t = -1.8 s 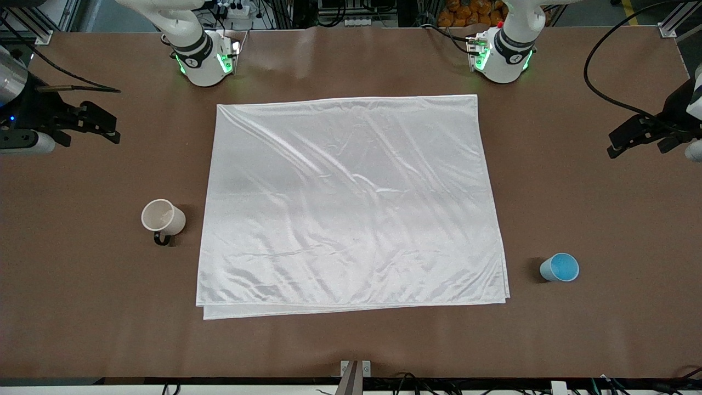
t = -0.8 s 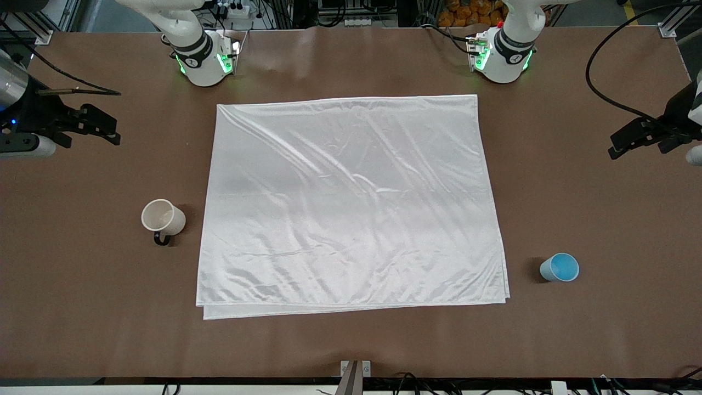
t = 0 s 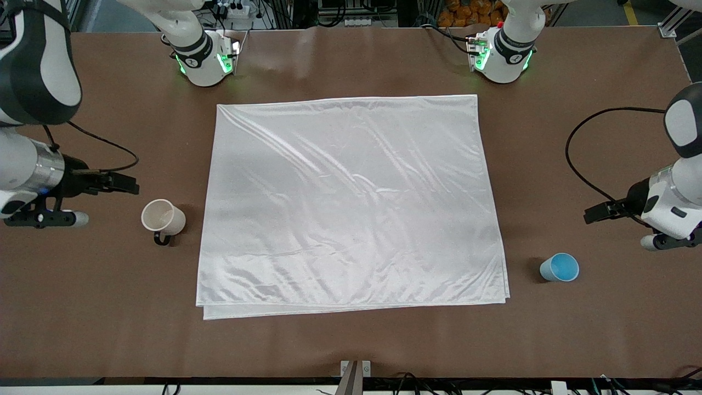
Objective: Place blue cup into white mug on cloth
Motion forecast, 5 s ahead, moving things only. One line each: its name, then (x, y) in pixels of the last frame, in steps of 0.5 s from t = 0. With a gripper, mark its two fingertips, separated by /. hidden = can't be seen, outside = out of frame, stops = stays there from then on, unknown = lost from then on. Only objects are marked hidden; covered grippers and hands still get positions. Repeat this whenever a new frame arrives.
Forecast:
white mug with black handle: (163, 219) (163, 219) (163, 219) (163, 219) (163, 219) (163, 219) (163, 219) (171, 216) (201, 213) (237, 211) (277, 206)
blue cup: (559, 268) (559, 268) (559, 268) (559, 268) (559, 268) (559, 268) (560, 266) (565, 270) (577, 253) (592, 232) (596, 219)
robot's left gripper: (588, 220)/(625, 213) (583, 236)/(616, 229) (569, 243)/(600, 237) (574, 252)/(604, 245) (562, 262)/(591, 256) (562, 264)/(583, 260) (568, 266)/(570, 266) (574, 271)/(576, 271) (589, 261)/(590, 260) (605, 232)/(607, 232) (611, 218)/(613, 217)
robot's right gripper: (100, 190)/(137, 190) (124, 230)/(158, 230) (137, 238)/(169, 237) (132, 241)/(162, 240) (144, 239)/(173, 237) (160, 238)/(166, 238) (161, 239)/(167, 239) (166, 235)/(172, 234) (192, 234)/(198, 234) (235, 233)/(241, 232) (271, 230)/(277, 230)

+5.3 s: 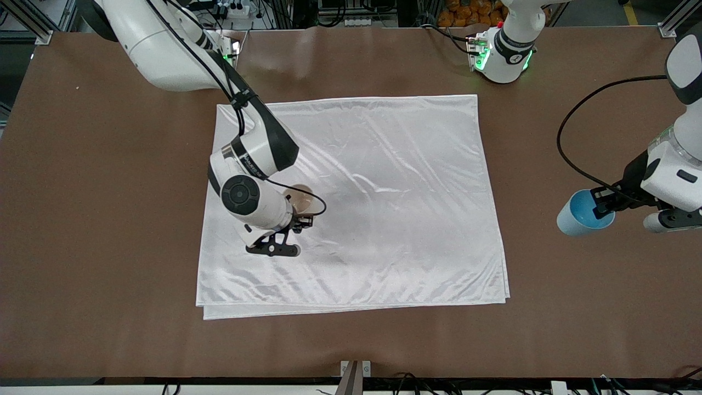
white mug with black handle: (301, 203) (328, 200) (340, 200) stops
blue cup: (585, 213) (560, 210) (490, 201) (432, 195) (402, 191) (370, 188) (344, 189) (338, 196) stops
robot's left gripper: (597, 215)/(600, 214) (578, 212)/(580, 212) (496, 202)/(498, 202) (440, 198)/(442, 198) (412, 192)/(414, 191) (383, 185)/(385, 185) (355, 187)/(357, 186) (350, 192)/(352, 192) (345, 194)/(347, 194) (337, 195)/(352, 192) (353, 206)/(388, 196)
robot's right gripper: (294, 225)/(300, 225) (323, 221)/(329, 222) (332, 220)/(338, 221) (320, 221)/(342, 227) (284, 235)/(314, 241) (230, 246)/(261, 249) (204, 248)/(237, 248) (185, 247)/(217, 247) (182, 215)/(215, 214) (163, 191)/(200, 189) (129, 173)/(170, 173)

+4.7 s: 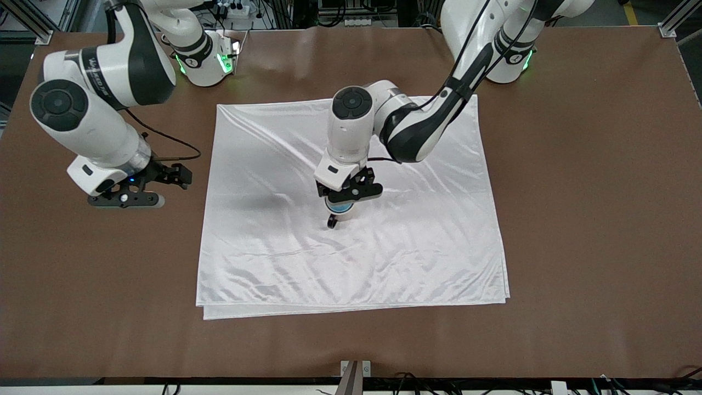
robot's left gripper: (331, 199)/(355, 194) (387, 193)/(424, 179) (493, 164)/(540, 153) (526, 150)/(572, 137) (574, 156)/(615, 138) (623, 158)/(663, 139) (643, 151)/(686, 138) (640, 150)/(685, 140) (631, 149)/(677, 141) (609, 149)/(655, 143) (607, 147)/(654, 144)
robot's right gripper: (145, 185)/(183, 185) (116, 164)/(159, 165) (94, 153)/(138, 154) (91, 156)/(132, 154) stops

